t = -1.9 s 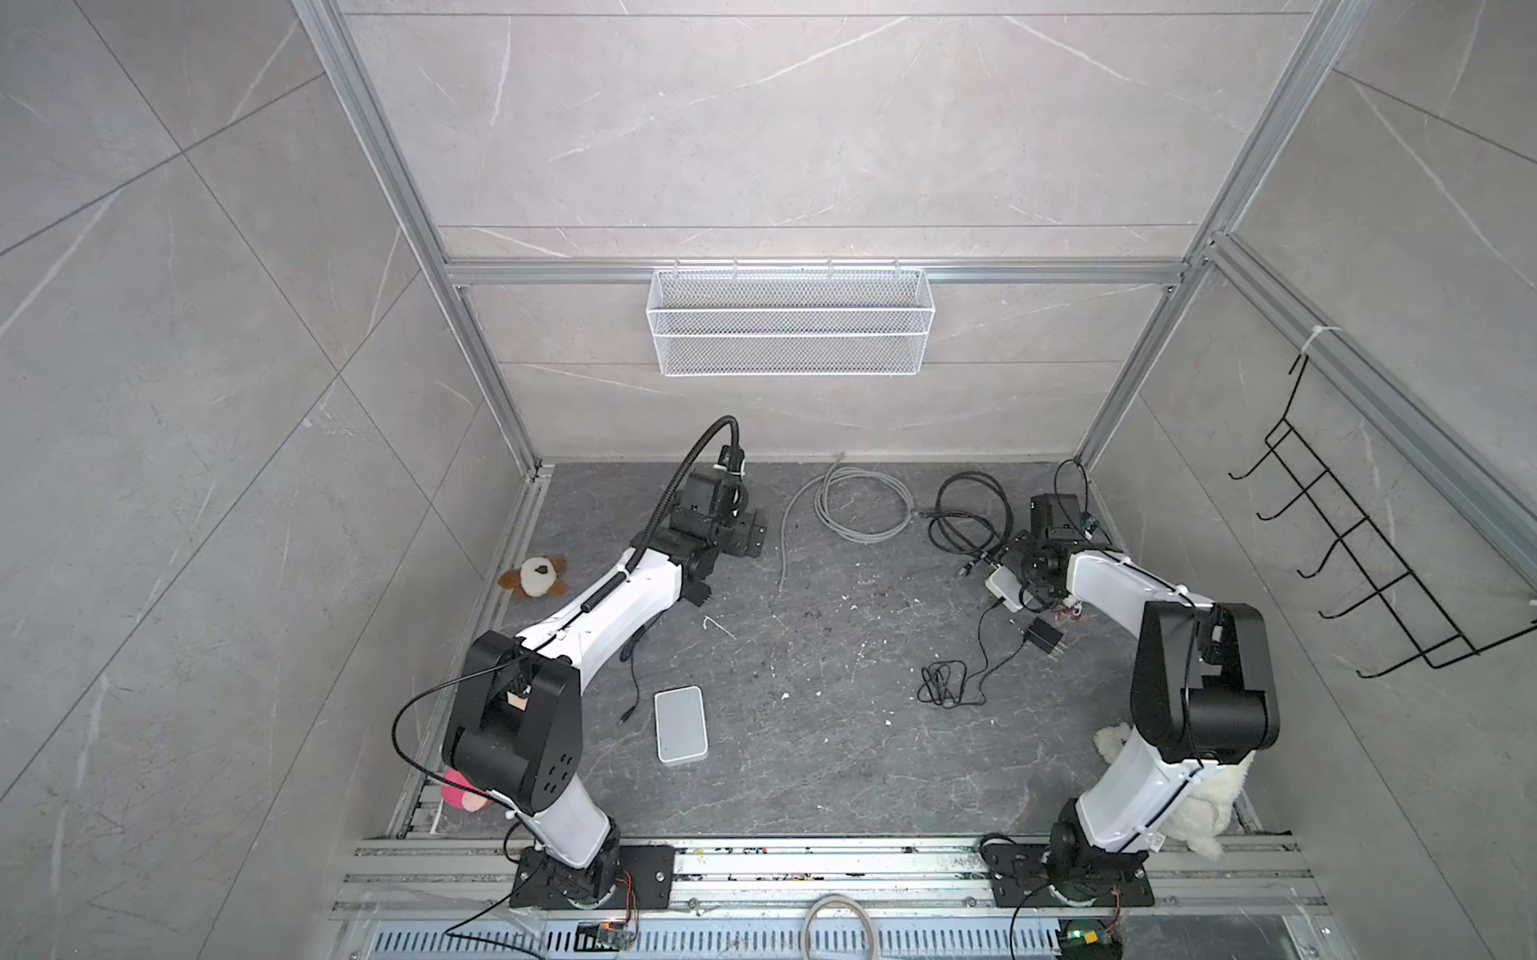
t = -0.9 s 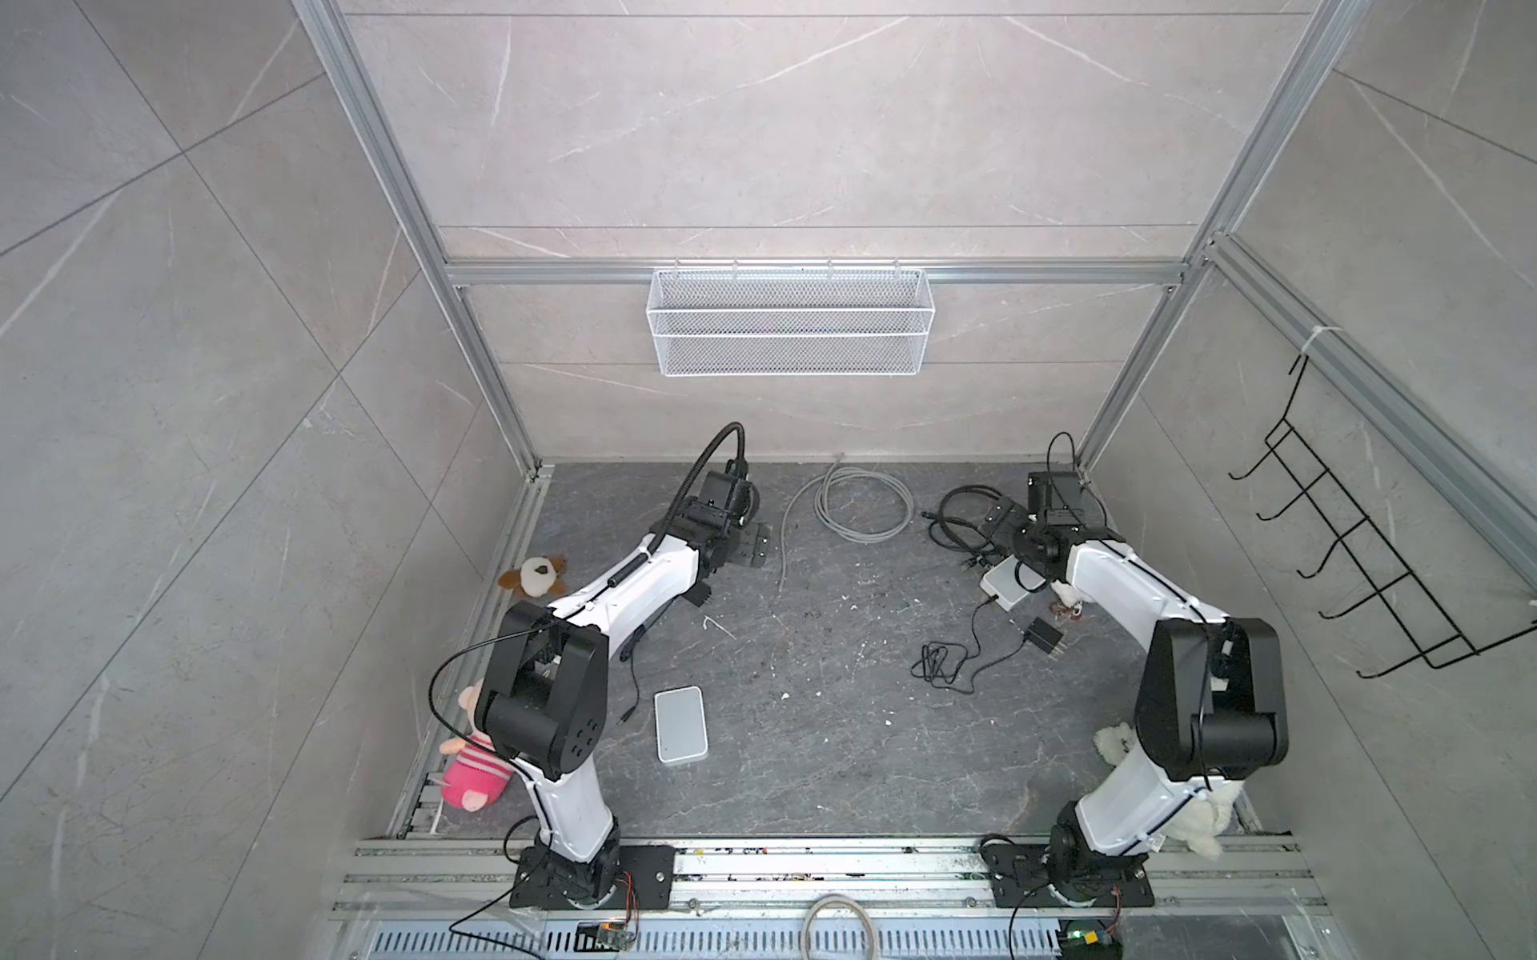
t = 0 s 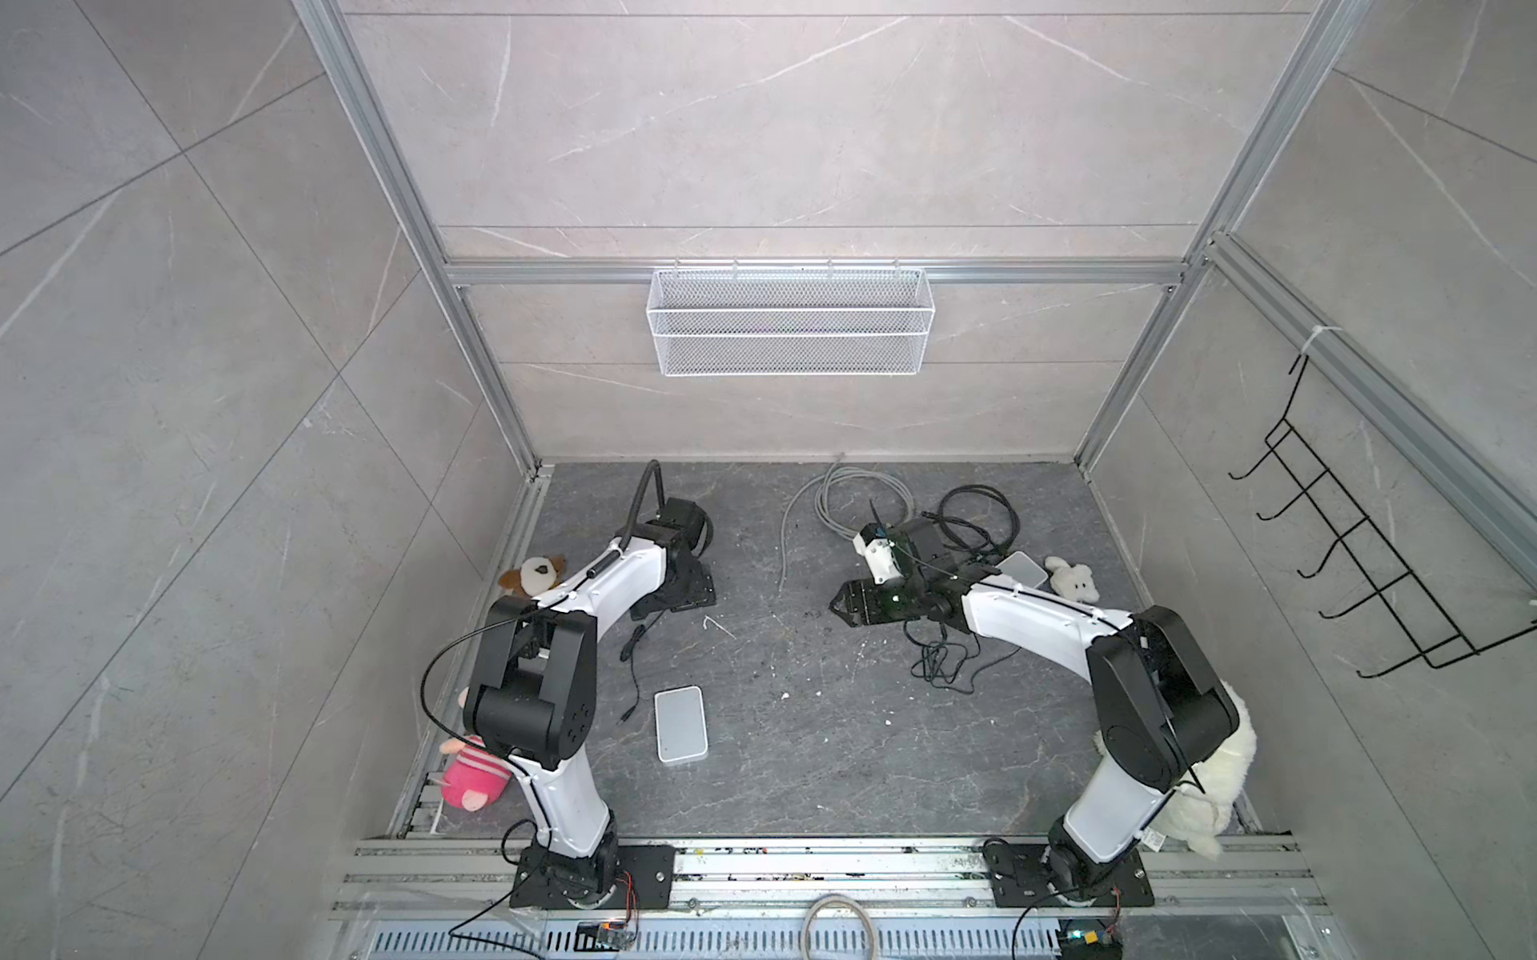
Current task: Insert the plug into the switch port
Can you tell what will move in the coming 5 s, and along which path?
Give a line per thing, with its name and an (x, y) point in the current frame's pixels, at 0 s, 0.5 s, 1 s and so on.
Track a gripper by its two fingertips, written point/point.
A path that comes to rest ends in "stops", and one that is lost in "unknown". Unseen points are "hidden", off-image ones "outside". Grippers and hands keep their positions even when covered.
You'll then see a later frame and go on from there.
white network switch: (680, 725) (680, 725) (701, 720) (765, 657) (790, 631) (790, 631) (796, 634) (805, 640) stops
robot's left gripper: (651, 610)/(701, 600) (632, 710)/(689, 684) (683, 732)/(728, 706) (760, 633)/(794, 615) (738, 631)/(771, 619) (760, 622)/(788, 617) (776, 635)/(802, 631) (804, 650)/(831, 645) (762, 613)/(789, 606) (776, 652)/(802, 643) (738, 654)/(768, 644)
robot's right gripper: (833, 606)/(866, 602) (826, 616)/(859, 612) (825, 619)/(858, 615) (828, 620)/(862, 616) (823, 616)/(856, 612) (812, 610)/(834, 616) (803, 615)/(823, 625) (803, 615)/(825, 623) (825, 612)/(850, 619) (842, 622)/(868, 630) (846, 621)/(871, 628)

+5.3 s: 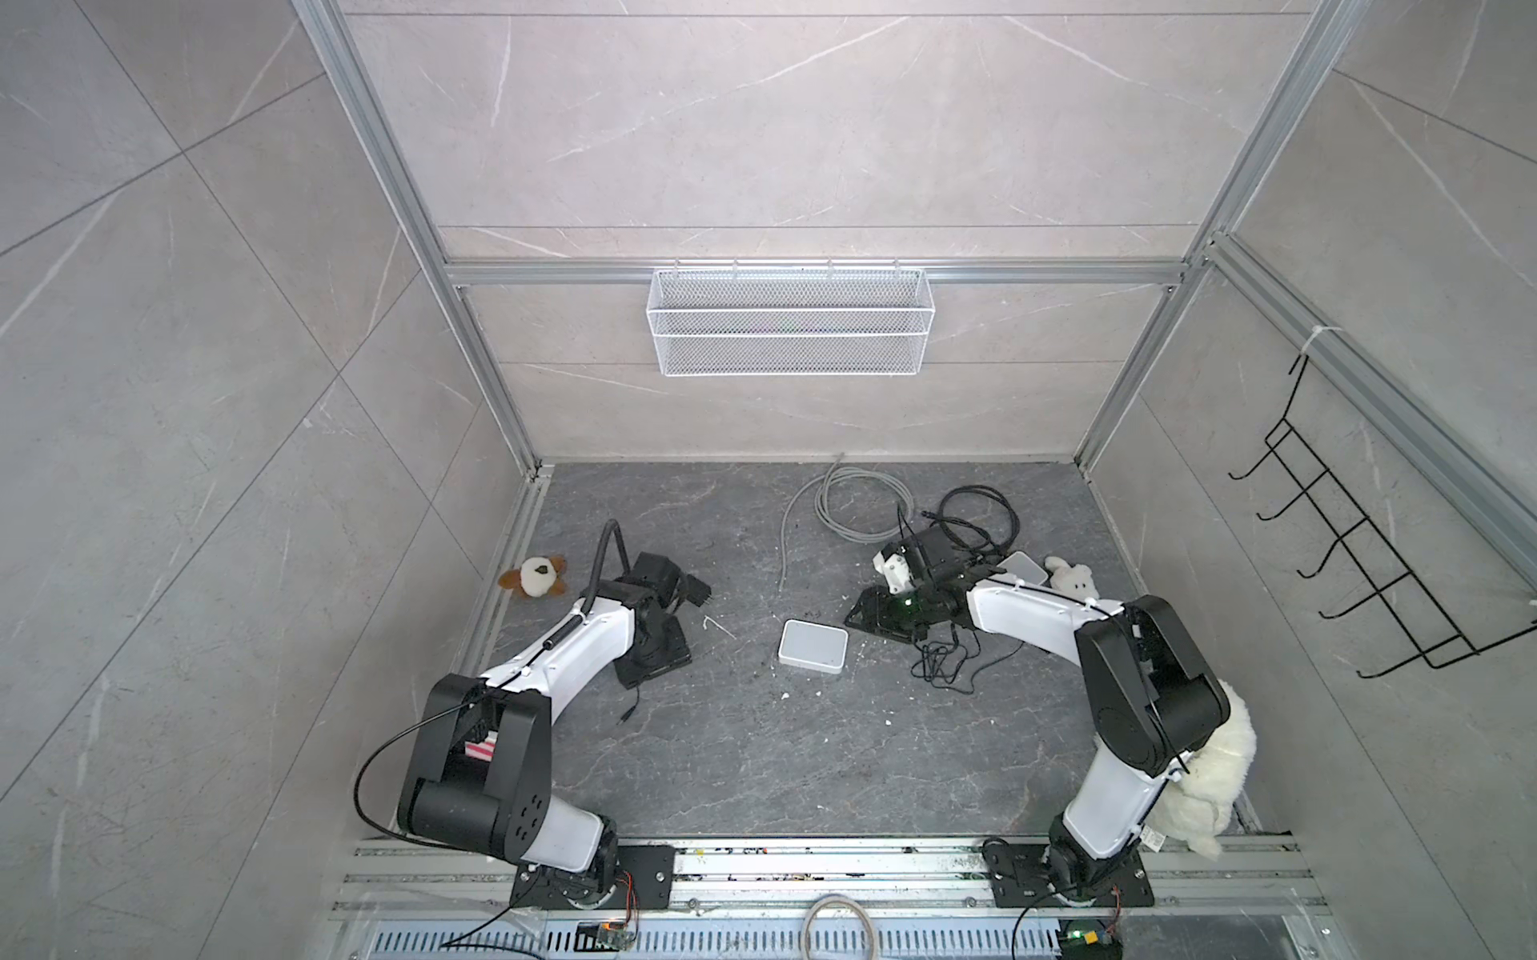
black plug with thin cord: (632, 667) (632, 667) (647, 669) (685, 651) (719, 619) (725, 617) (721, 621) (716, 626) (722, 638) (731, 658) (740, 664)
robot's left gripper: (645, 676)/(679, 662) (626, 704)/(649, 692) (653, 689)/(655, 688) (693, 640)/(695, 639) (729, 607)/(731, 606) (736, 604)/(737, 602) (736, 602)/(737, 600) (720, 603)/(735, 592) (725, 604)/(743, 618) (768, 641)/(773, 662) (776, 646)/(781, 669)
robot's right gripper: (847, 622)/(871, 629) (847, 626)/(871, 633) (846, 626)/(869, 633) (804, 630)/(820, 629) (758, 638)/(770, 635) (742, 626)/(751, 625) (738, 632)/(743, 632) (745, 645)/(749, 644) (759, 663)/(763, 660) (788, 663)/(791, 661) (792, 668)/(795, 665)

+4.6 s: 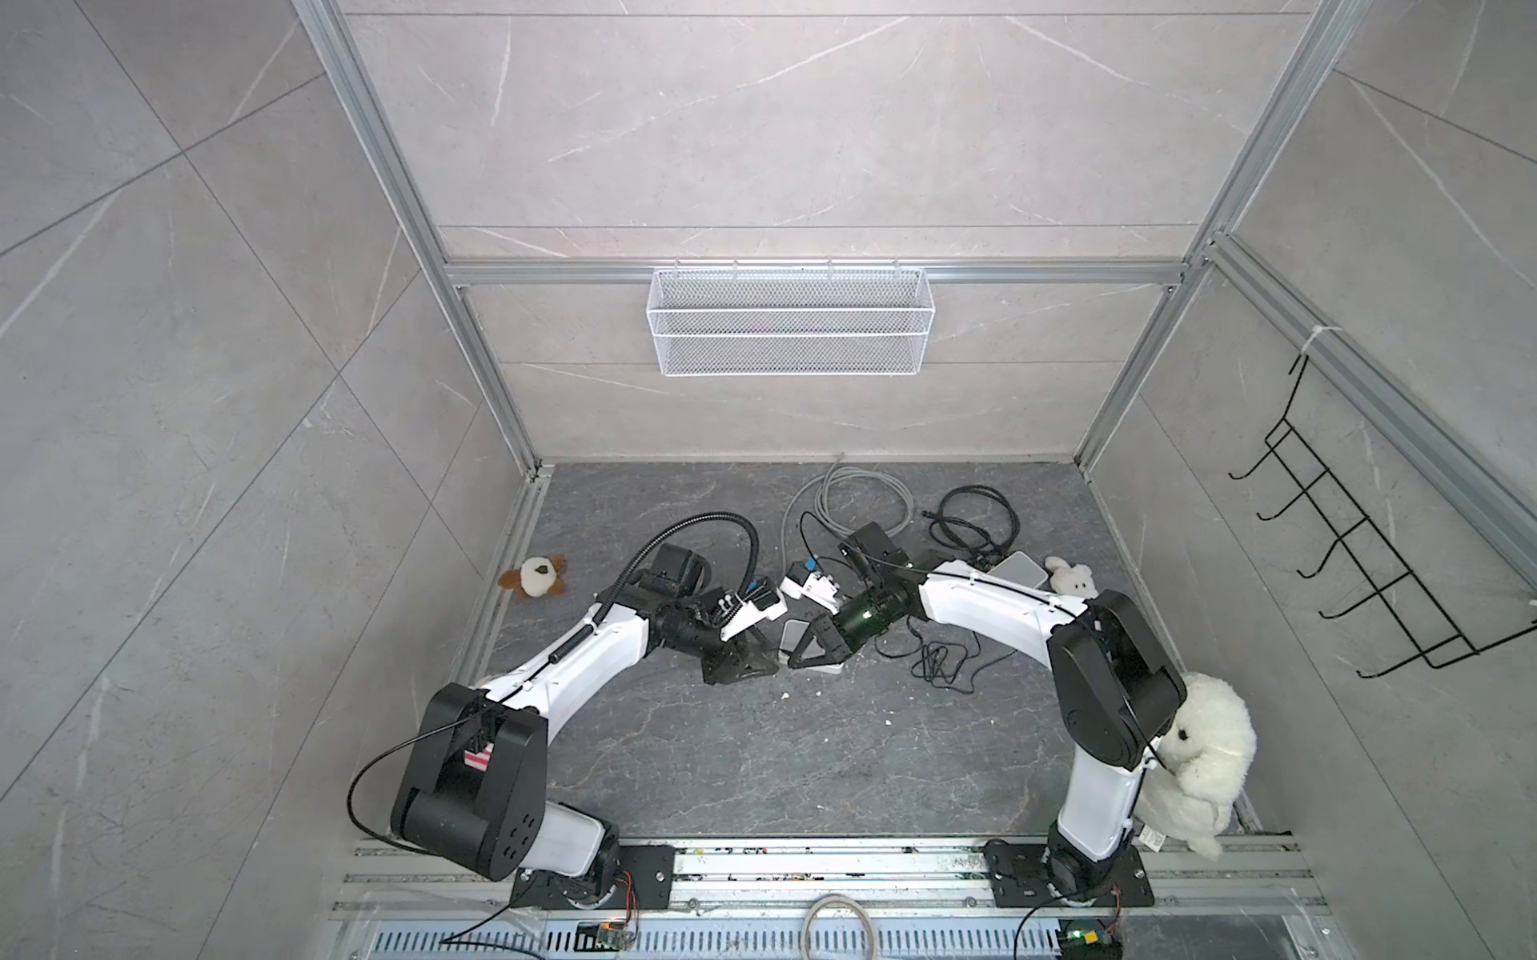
white network switch: (812, 646) (812, 646) (812, 646) (812, 646) (812, 646) (812, 646) (821, 648) (837, 654) stops
black plug with thin cord: (733, 662) (742, 665) (745, 667) (746, 672) (738, 674) (715, 664) (712, 653) (736, 667) (744, 681) stops
robot's left gripper: (769, 648)/(774, 670) (778, 649)/(783, 671) (782, 652)/(785, 666) (784, 656)/(785, 662) (775, 651)/(777, 656) (747, 646)/(748, 649) (764, 646)/(765, 650) (789, 678)/(790, 682) stops
robot's right gripper: (791, 665)/(794, 663) (791, 667)/(794, 664) (791, 668)/(793, 666) (801, 661)/(809, 657) (830, 641)/(873, 629) (854, 638)/(897, 636) (871, 612)/(911, 620) (869, 625)/(900, 630) (852, 637)/(879, 638) stops

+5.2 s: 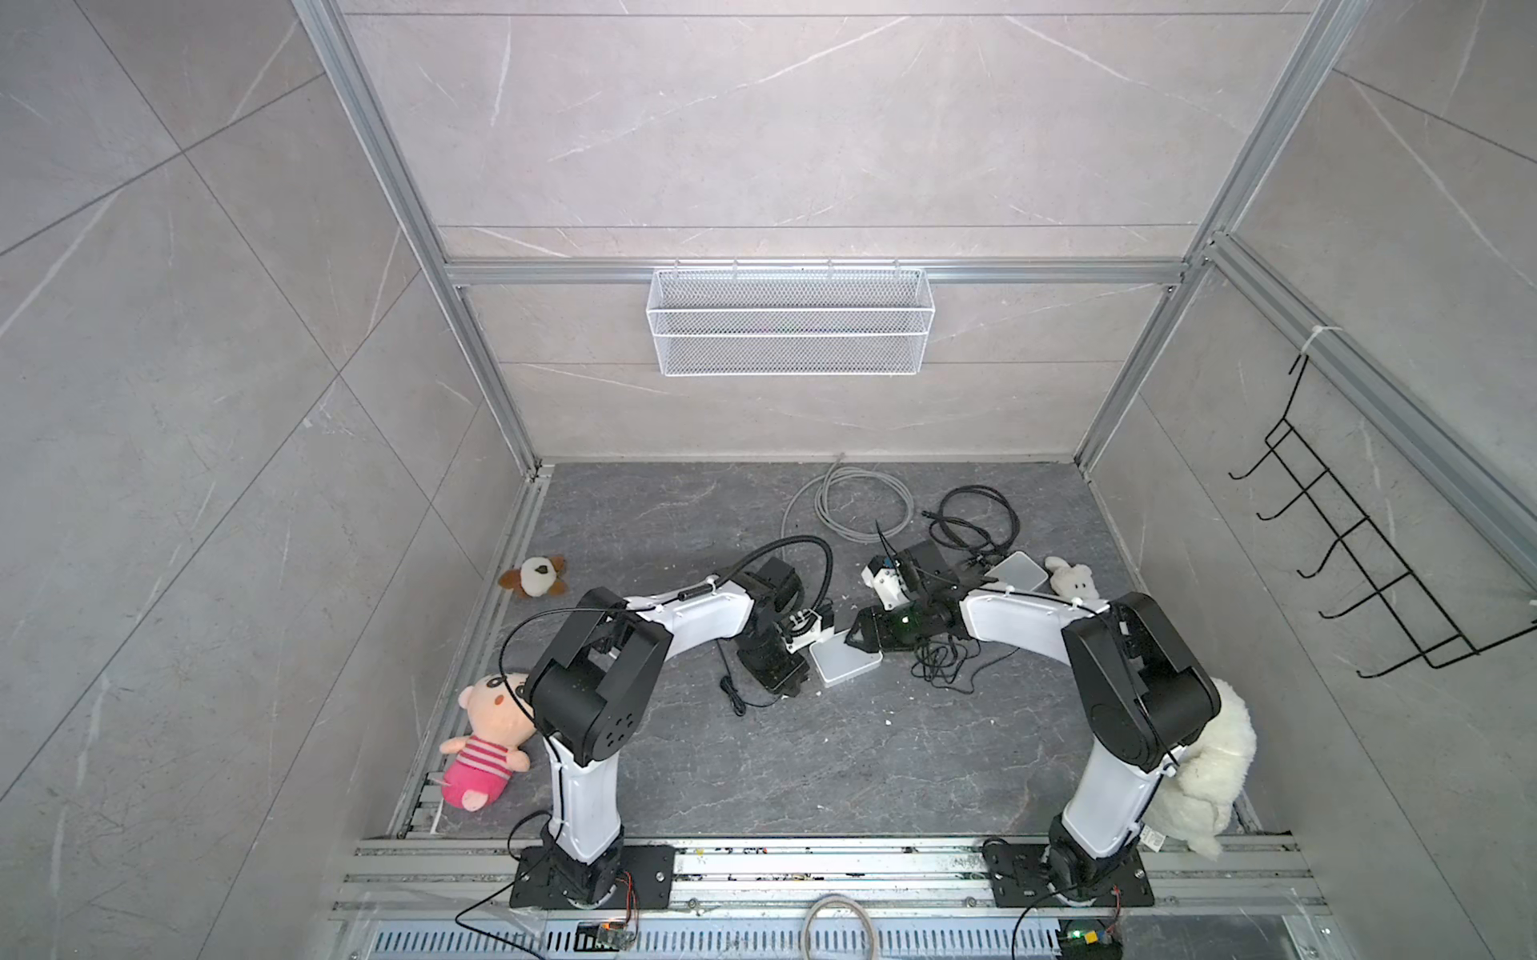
black plug with thin cord: (749, 694) (757, 691) (764, 695) (776, 698) (776, 703) (780, 708) stops
robot's left gripper: (793, 692)/(796, 694) (803, 689)/(806, 691) (811, 693)/(813, 695) (826, 700)/(830, 703) stops

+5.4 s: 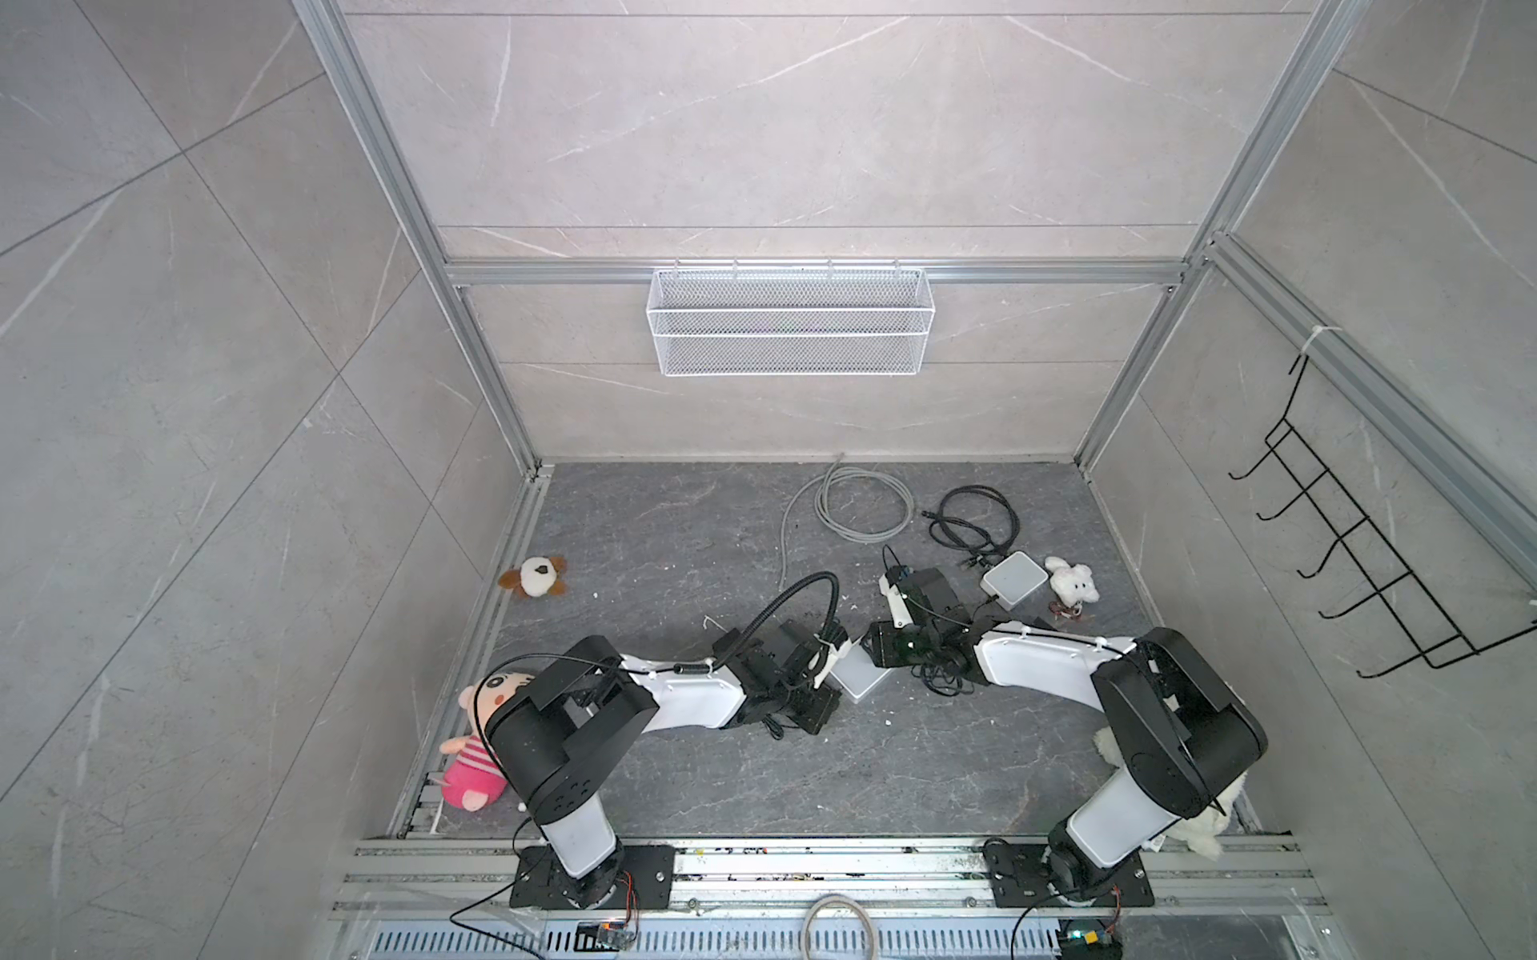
robot's left gripper: (828, 705)/(831, 707) (826, 706)/(829, 708) (827, 703)/(830, 706) (822, 698)/(825, 701) (820, 702)/(823, 704) (819, 703)/(821, 705) (818, 704)/(820, 706) (817, 704)/(819, 706) (809, 706)/(812, 708) stops

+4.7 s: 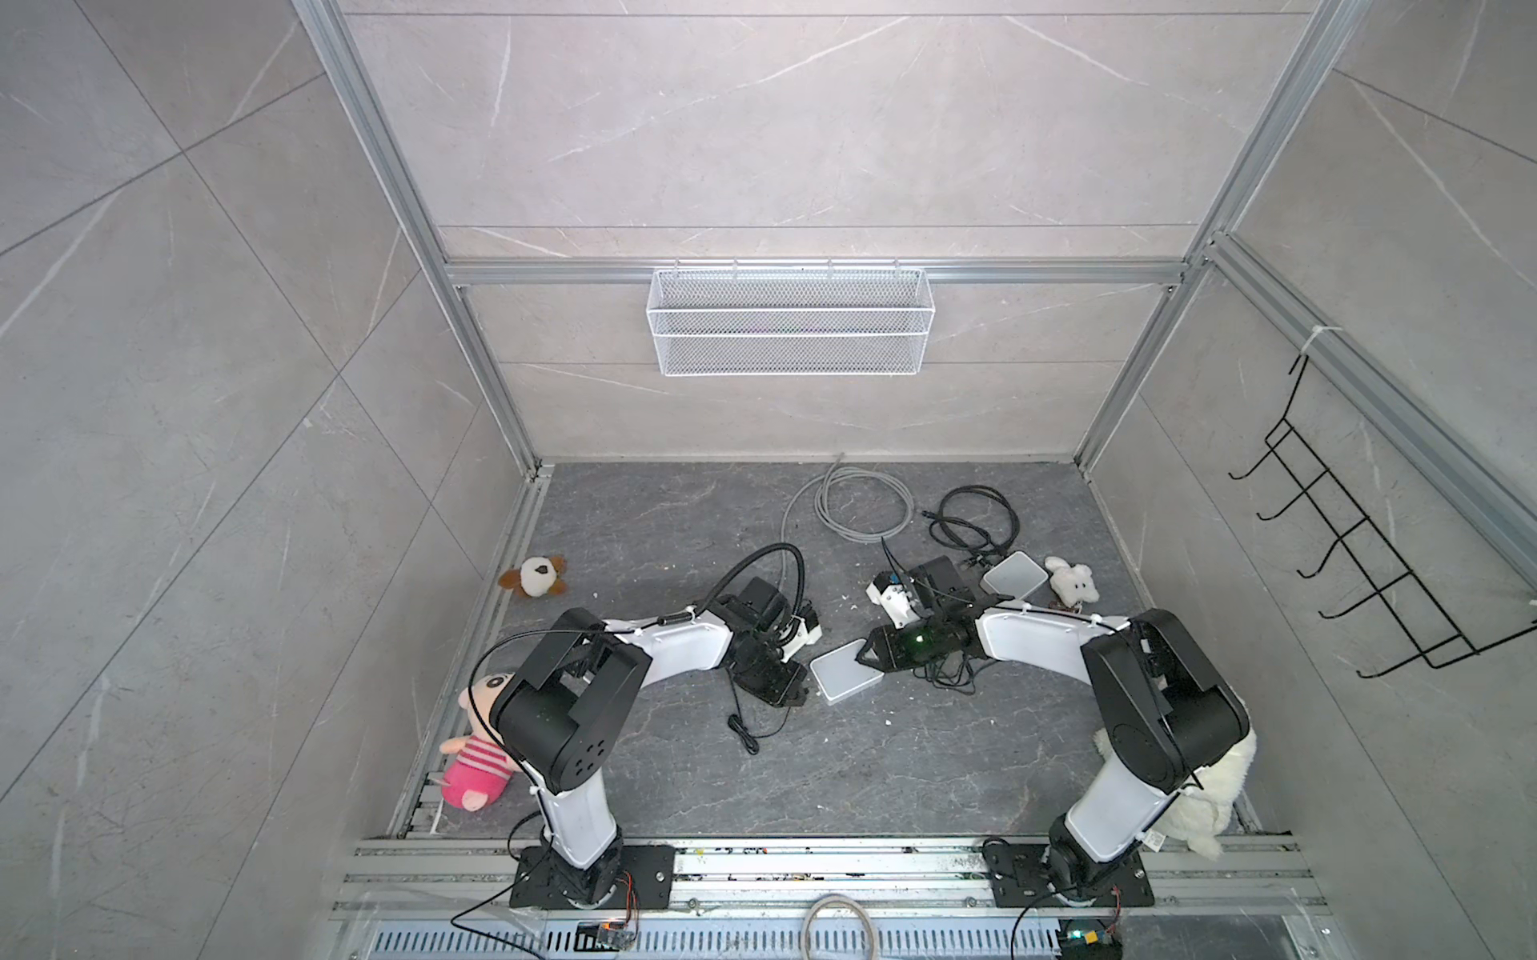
robot's left gripper: (799, 701)/(801, 702) (802, 701)/(805, 702) (805, 704)/(807, 706) (805, 702)/(807, 703) (807, 702)/(808, 703) (806, 701)/(808, 703) (811, 700)/(813, 702) (814, 695)/(819, 697) (784, 665)/(799, 673) (816, 672)/(828, 678) (816, 632)/(833, 637)
robot's right gripper: (859, 661)/(875, 658) (856, 659)/(871, 656) (855, 658)/(871, 655) (854, 657)/(870, 654) (853, 657)/(869, 653) (850, 656)/(866, 652) (850, 654)/(865, 650) (850, 652)/(866, 649) (866, 648)/(894, 648) (870, 642)/(901, 643) (872, 678)/(905, 694)

